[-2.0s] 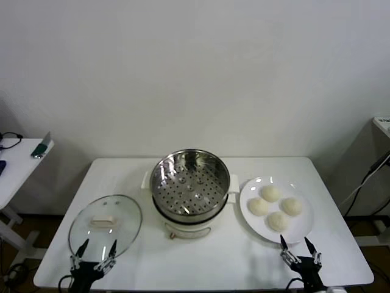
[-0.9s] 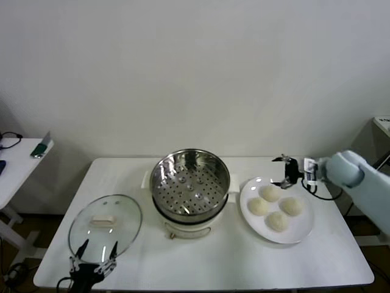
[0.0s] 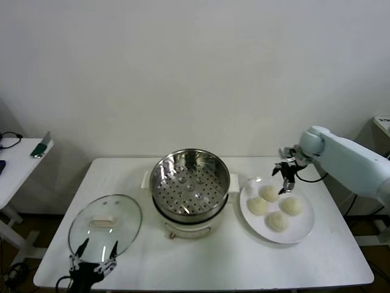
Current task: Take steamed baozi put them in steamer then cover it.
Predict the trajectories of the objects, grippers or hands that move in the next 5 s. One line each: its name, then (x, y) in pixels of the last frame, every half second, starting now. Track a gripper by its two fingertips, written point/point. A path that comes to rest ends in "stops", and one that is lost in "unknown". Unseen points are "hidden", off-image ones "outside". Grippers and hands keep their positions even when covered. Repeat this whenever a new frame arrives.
white baozi: (271, 193) (269, 193) (269, 192) (271, 180) (241, 176) (212, 172) (193, 170) stops
robot's right gripper: (274, 179)/(280, 198) (271, 184)/(275, 201) (270, 187)/(274, 201) (264, 164)/(271, 178) (211, 136)/(226, 148) (187, 163)/(205, 168) (185, 170)/(202, 174) (183, 170)/(202, 174) (195, 150)/(216, 160) (256, 158)/(268, 177) (266, 187)/(273, 208)

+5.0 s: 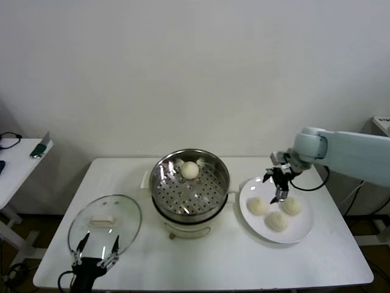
white baozi: (258, 206) (258, 206) (257, 206) (261, 200) (258, 186) (222, 158) (176, 171) (169, 183) stops
robot's right gripper: (266, 187)/(273, 208) (261, 195)/(265, 215) (259, 196)/(262, 215) (260, 197)/(263, 213) (264, 171)/(269, 187) (208, 147)/(211, 166) (175, 166)/(178, 184) (170, 176)/(173, 193) (172, 171)/(177, 192) (227, 154)/(235, 175) (276, 183)/(284, 205)

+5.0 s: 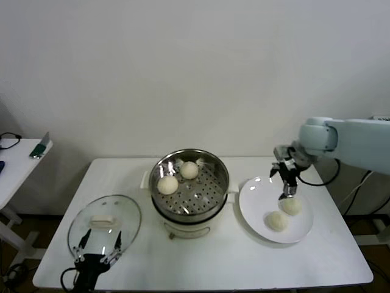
white baozi: (278, 221) (277, 221) (277, 220) (276, 220) (277, 211) (261, 188) (228, 170) (208, 187) (187, 204) stops
robot's right gripper: (276, 183)/(284, 205) (280, 203)/(287, 225) (278, 209)/(284, 231) (277, 211)/(282, 229) (278, 205)/(285, 221) (263, 174)/(274, 188) (203, 167)/(221, 175) (181, 192)/(200, 195) (181, 201)/(200, 203) (191, 172)/(214, 180) (272, 156)/(286, 175)

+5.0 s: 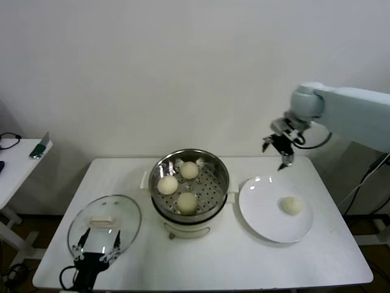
white baozi: (292, 206) (292, 206) (292, 206) (291, 205) (285, 194) (253, 161) (206, 165) (206, 180) (208, 186) stops
robot's left gripper: (91, 227)/(121, 229) (93, 229)/(122, 231) (93, 230)/(122, 232) (93, 230)/(121, 232) (92, 229)/(121, 231) (92, 228)/(121, 230) (88, 229)/(118, 231) (87, 229)/(117, 231) (86, 228)/(116, 230) (84, 227)/(113, 228) (80, 222)/(110, 223)
robot's right gripper: (272, 156)/(286, 175) (297, 186)/(305, 207) (296, 195)/(302, 216) (293, 198)/(298, 216) (288, 188)/(293, 204) (248, 148)/(254, 166) (208, 158)/(213, 176) (210, 174)/(214, 192) (209, 176)/(214, 196) (204, 162)/(207, 184) (217, 119)/(206, 138)

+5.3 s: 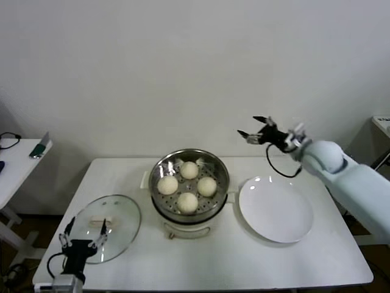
glass lid with white handle: (105, 228) (105, 228) (105, 228) (105, 228) (105, 228) (105, 228) (107, 219) (112, 203) (116, 188) (146, 178) (179, 178)
robot's left gripper: (76, 216)/(106, 217) (66, 210)/(97, 215) (63, 212)/(82, 223) (85, 213)/(93, 225) (94, 209)/(100, 222) (97, 208)/(100, 216) (98, 209)/(98, 210) (75, 188)/(76, 189) (85, 163)/(86, 165) (133, 154)/(134, 156) (175, 154)/(176, 156)
robot's right gripper: (256, 120)/(239, 134) (303, 157)/(282, 165) (305, 200)/(283, 205) (305, 212)/(282, 217) (305, 216)/(281, 220) (303, 218)/(279, 222) (302, 217)/(279, 220) (303, 215)/(279, 219) (302, 214)/(278, 218) (297, 213)/(274, 218) (301, 212)/(277, 217)

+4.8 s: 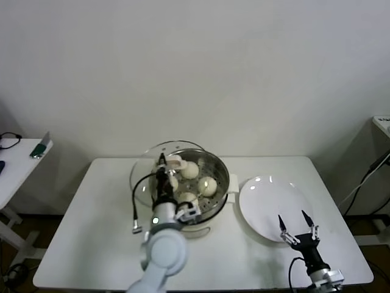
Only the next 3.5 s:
glass lid with white handle: (171, 175) (188, 181) stops
robot's left gripper: (159, 152)/(160, 154) (183, 156)/(184, 158) (187, 160)/(187, 162) (191, 157)/(192, 163) (187, 153)/(195, 170) (148, 160)/(163, 177) (87, 176)/(115, 184) (84, 199)/(113, 200)
robot's right gripper: (300, 212)/(276, 217) (302, 214)/(278, 218) (303, 216)/(279, 220) (301, 217)/(277, 221) (298, 218)/(275, 222) (292, 213)/(269, 217) stops

